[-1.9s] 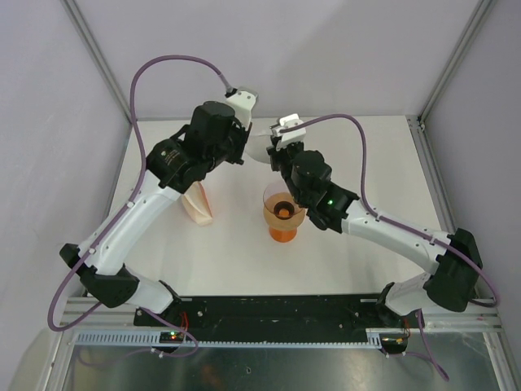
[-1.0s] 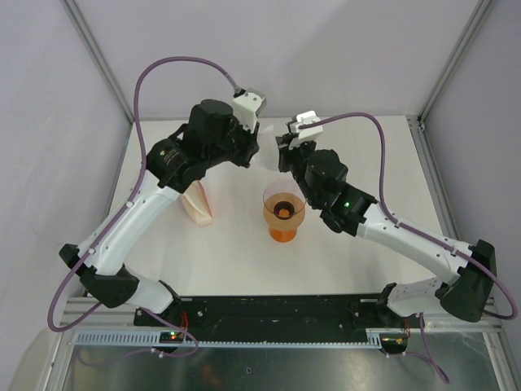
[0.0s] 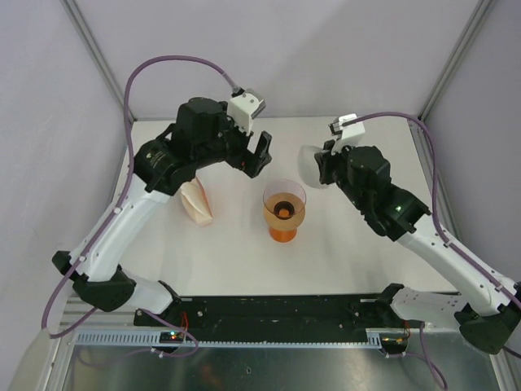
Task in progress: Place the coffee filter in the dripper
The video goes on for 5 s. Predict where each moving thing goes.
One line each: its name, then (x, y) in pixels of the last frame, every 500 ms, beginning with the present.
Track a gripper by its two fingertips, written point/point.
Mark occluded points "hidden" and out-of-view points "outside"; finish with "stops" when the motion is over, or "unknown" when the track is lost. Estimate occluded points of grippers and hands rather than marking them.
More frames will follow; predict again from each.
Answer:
white paper coffee filter: (313, 167) (288, 189) (282, 195) stops
robot's left gripper: (244, 137)/(270, 157) (237, 144)/(262, 163) (239, 161)/(262, 176) (248, 176)/(268, 186) (257, 186)/(265, 190) (260, 186)/(266, 189) (260, 186)/(266, 189) (260, 186)/(266, 189) (249, 179)/(264, 185) (223, 160)/(244, 166) (219, 162)/(239, 167)
robot's right gripper: (315, 155)/(315, 155) (291, 183)/(291, 183) (290, 196)/(290, 196) (289, 195)/(289, 195) (284, 194)/(286, 193) (278, 185)/(291, 178) (280, 184)/(281, 183) (284, 195)/(284, 195) (283, 205)/(283, 205) stops

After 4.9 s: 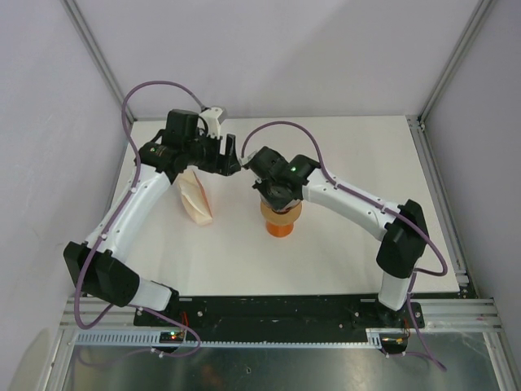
robot's left gripper: (219, 162)/(240, 167) (219, 163)/(239, 169) (222, 167)/(241, 172) (224, 169)/(243, 174) (242, 178)/(255, 183) (247, 180)/(261, 185) (250, 181)/(264, 186) (251, 188)/(264, 192) (252, 190)/(265, 194) (251, 186)/(266, 192) (251, 181)/(267, 188)
robot's right gripper: (278, 204)/(278, 204) (279, 208)/(279, 208) (274, 204)/(277, 202) (272, 204)/(280, 197) (271, 196)/(282, 187) (281, 187)/(297, 177) (289, 190)/(306, 183) (290, 195)/(306, 188) (289, 194)/(304, 188) (285, 194)/(301, 187) (284, 191)/(301, 182)

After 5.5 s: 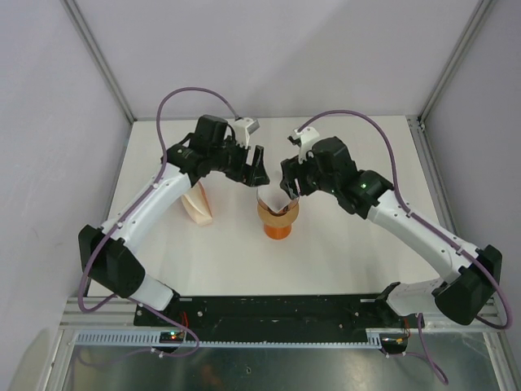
robot's left gripper: (250, 173)/(268, 181) (224, 156)/(244, 161) (214, 156)/(234, 160) (213, 157)/(233, 160) (221, 164)/(238, 165) (222, 164)/(238, 165) (224, 166)/(240, 166) (228, 167)/(244, 168) (244, 183)/(259, 186) (253, 190)/(264, 192) (263, 191)/(263, 191)
robot's right gripper: (281, 185)/(298, 175) (274, 182)/(274, 182) (280, 205)/(280, 205) (277, 207)/(277, 207) (276, 206)/(276, 206) (275, 203)/(275, 203) (277, 199)/(278, 198) (276, 196)/(277, 195) (279, 205)/(279, 205) (276, 205)/(276, 205) (275, 205)/(275, 205)

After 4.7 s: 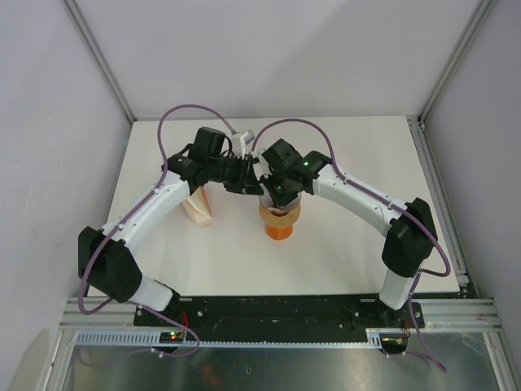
white paper coffee filter: (279, 197) (278, 198) (278, 200) (278, 198) (278, 196) (280, 192) (281, 186) (284, 177) stops
glass dripper with orange base: (279, 209) (279, 210) (278, 211) (279, 211) (279, 211) (280, 208) (282, 202) (284, 193) stops
robot's left gripper: (259, 192)/(263, 193) (263, 190)/(263, 190) (263, 189)/(263, 189) (263, 190)/(263, 190) (264, 190)/(264, 190) (264, 190)/(264, 190) (266, 184)/(266, 184) (269, 176)/(272, 176) (266, 174)/(273, 176) (265, 172)/(274, 175) (256, 155)/(276, 162)
robot's right gripper: (276, 205)/(276, 205) (276, 202)/(276, 201) (276, 186)/(280, 184) (283, 191)/(301, 181) (295, 196)/(302, 193) (297, 192)/(298, 192) (298, 184)/(299, 184) (299, 173)/(300, 173) (296, 177)/(302, 175) (291, 176)/(304, 171) (286, 175)/(312, 164)

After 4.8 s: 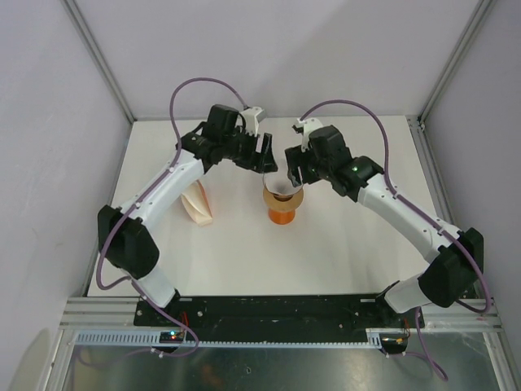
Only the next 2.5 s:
robot's left gripper: (259, 162)/(277, 169) (230, 131)/(254, 136) (209, 146)/(235, 148) (202, 163)/(228, 165) (200, 169)/(225, 174) (198, 171)/(223, 176)
robot's right gripper: (289, 175)/(308, 167) (302, 161)/(331, 151) (333, 166)/(362, 161) (351, 185)/(380, 184) (358, 199)/(387, 200) (368, 196)/(396, 202)

